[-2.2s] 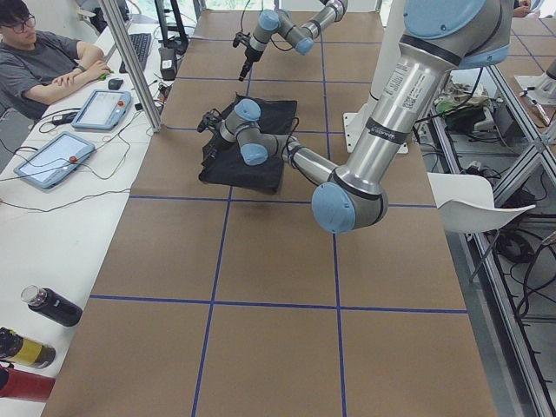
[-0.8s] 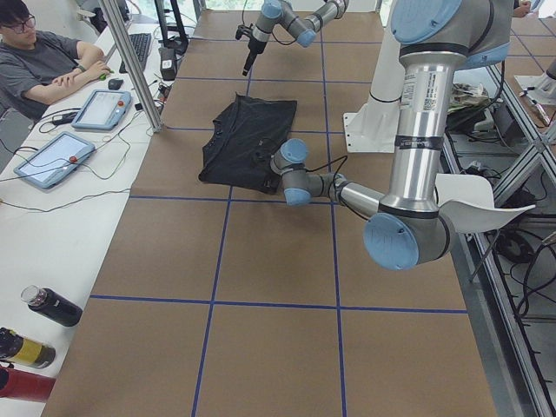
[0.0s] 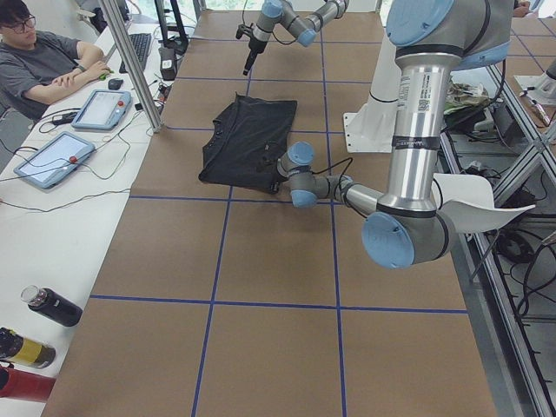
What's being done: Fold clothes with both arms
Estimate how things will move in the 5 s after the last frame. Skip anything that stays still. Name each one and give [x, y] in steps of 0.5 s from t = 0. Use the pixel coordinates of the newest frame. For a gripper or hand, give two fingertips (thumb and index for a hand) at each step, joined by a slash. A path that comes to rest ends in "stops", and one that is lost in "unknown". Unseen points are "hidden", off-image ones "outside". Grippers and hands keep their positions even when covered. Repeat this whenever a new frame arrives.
black shirt: [248, 144] [248, 144] [248, 145] [248, 146] [242, 150] [234, 154] [227, 159] [220, 164] stops
hand on the left: [71, 76]/[74, 83] [71, 76]/[74, 83] [71, 76]/[74, 83] [71, 76]/[74, 83] [52, 44]/[57, 45] [34, 12]/[41, 8] outside outside outside outside outside
hand on the right: [101, 74]/[111, 72] [101, 74]/[111, 72] [101, 74]/[111, 72] [101, 74]/[111, 72] [80, 76]/[84, 79] [57, 69]/[55, 76] [50, 42]/[46, 43] [44, 16]/[38, 11] [41, 6]/[33, 2] stops
robot's left gripper: [269, 189]/[273, 174] [269, 191]/[273, 178] [270, 186]/[272, 181] [272, 186]/[272, 186] [249, 193]/[249, 193] [199, 199]/[200, 199] [170, 204]/[171, 204] [168, 201]/[178, 191] [174, 199]/[190, 184] stops
robot's right gripper: [245, 76]/[249, 67] [245, 76]/[249, 67] [245, 76]/[249, 67] [245, 77]/[249, 68] [246, 77]/[250, 68] [246, 78]/[250, 69] [247, 80]/[251, 71] [239, 91]/[245, 82] [221, 109]/[229, 101] [221, 122]/[228, 114] [222, 128]/[228, 121]

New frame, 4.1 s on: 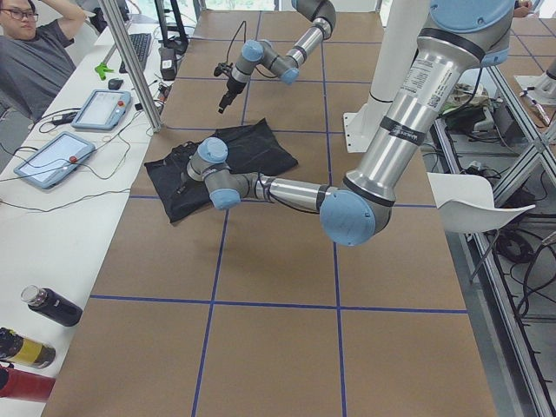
black shirt: [219, 165] [219, 165] [219, 165] [219, 165] [219, 165] [219, 165] [224, 162] [232, 157] [239, 152] [244, 149] [248, 146]
hand on the right: [41, 4]/[32, 1] [41, 7]/[33, 3] [40, 9]/[33, 6] [40, 11]/[34, 8] [41, 10]/[36, 7] [42, 10]/[37, 5] [43, 11]/[37, 6] [44, 13]/[37, 8] [44, 14]/[37, 9] [43, 17]/[36, 12] [40, 19]/[34, 14]
robot's right gripper: [221, 112]/[228, 104] [222, 124]/[228, 116] [222, 129]/[227, 122] [220, 132]/[224, 124] [220, 132]/[223, 127] [221, 132]/[223, 128] [222, 131]/[222, 131] [229, 125]/[229, 124] [254, 120]/[254, 120] [271, 114]/[271, 114] [273, 114]/[273, 113]

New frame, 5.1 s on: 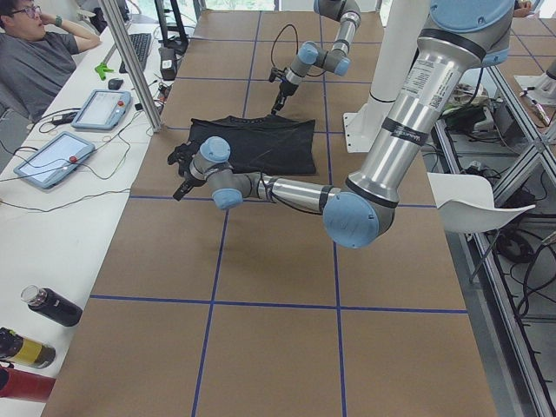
hand on the left: outside outside outside outside outside outside [9, 53]/[14, 60] [20, 85]/[24, 91] [32, 116]/[35, 123] [35, 126]/[38, 132] [35, 126]/[37, 132]
hand on the right: [40, 20]/[34, 15] [39, 21]/[33, 15] [39, 21]/[33, 15] [38, 22]/[32, 16] [36, 20]/[30, 14] [35, 19]/[28, 13] [32, 19]/[25, 13] [29, 25]/[21, 19] [26, 31]/[17, 24] stops
robot's right gripper: [273, 114]/[273, 112] [263, 117]/[266, 106] [253, 131]/[257, 117] [256, 130]/[258, 115] [258, 128]/[259, 112] [257, 120]/[257, 103] [263, 107]/[262, 90] [265, 112]/[266, 97] [277, 123]/[279, 108] [279, 125]/[281, 110] [283, 116]/[284, 100]

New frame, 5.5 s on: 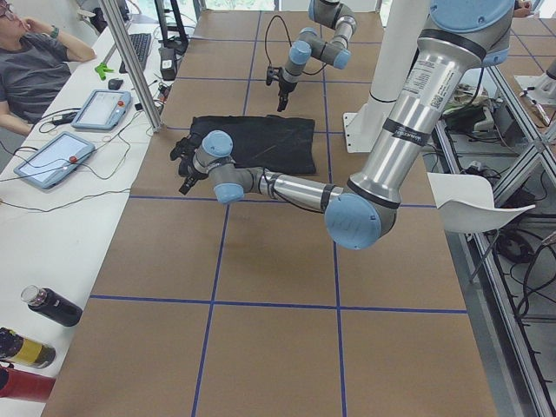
robot's left gripper: [184, 190]/[197, 173] [215, 175]/[224, 155] [262, 167]/[268, 146] [290, 170]/[293, 151] [300, 175]/[301, 157] [302, 172]/[303, 160] [305, 172]/[307, 160] [306, 174]/[307, 162] [306, 172]/[307, 165] [307, 167]/[307, 167] [307, 167]/[307, 166]
robot's right gripper: [279, 111]/[280, 97] [272, 104]/[275, 94] [273, 98]/[276, 89] [273, 97]/[276, 89] [273, 97]/[276, 88] [273, 97]/[276, 89] [273, 97]/[276, 89] [273, 97]/[276, 89] [273, 98]/[276, 89] [275, 103]/[279, 94] [271, 116]/[276, 108]

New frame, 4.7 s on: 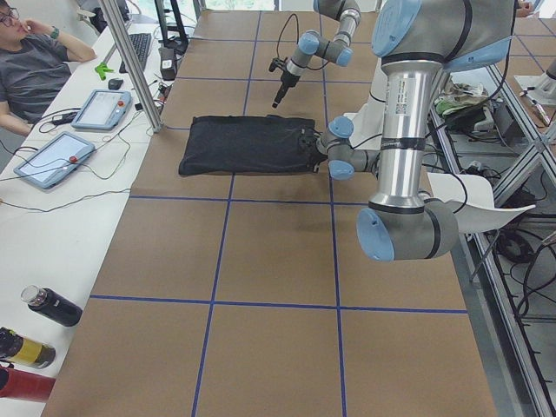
black shirt: [249, 144] [249, 144] [249, 144] [249, 144] [249, 144] [249, 144] [250, 144] [252, 141] [255, 138] [264, 134] [267, 131]
robot's left gripper: [307, 167]/[307, 167] [307, 167]/[307, 166] [307, 167]/[307, 167] [307, 167]/[307, 167] [307, 167]/[307, 167] [307, 167]/[307, 167] [307, 167]/[307, 167] [307, 167]/[307, 167] [310, 154]/[310, 154] [321, 128]/[321, 128] [318, 114]/[318, 114]
robot's right gripper: [274, 107]/[279, 99] [269, 120]/[274, 113] [268, 123]/[272, 117] [271, 124]/[274, 118] [278, 124]/[281, 119] [285, 125]/[287, 120] [286, 125]/[287, 122] [290, 119]/[290, 118] [293, 115]/[293, 115] [303, 104]/[303, 103] [304, 97]/[304, 97]

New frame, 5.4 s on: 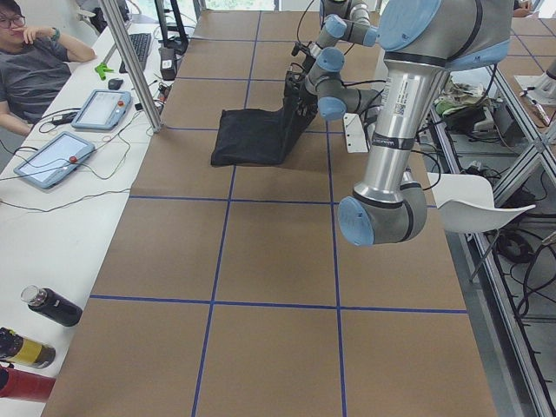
black shirt: [261, 131] [255, 133] [249, 135] [247, 136] [246, 137] [244, 137] [241, 138] stops
robot's left gripper: [298, 113]/[298, 112] [275, 119]/[275, 119] [259, 120]/[259, 120] [245, 127]/[245, 127] [231, 137]/[231, 137] [226, 146]/[226, 146] [221, 147]/[221, 146] [219, 146]/[219, 146] [215, 145]/[217, 136] [208, 151]/[217, 136] [207, 151]/[217, 136]
robot's right gripper: [294, 94]/[294, 94] [279, 95]/[280, 94] [270, 95]/[271, 95] [259, 99]/[259, 99] [250, 106]/[250, 105] [244, 110]/[244, 109] [241, 107]/[241, 106] [240, 107]/[241, 106] [236, 107]/[243, 99] [241, 109]/[249, 99] [250, 127]/[256, 118]

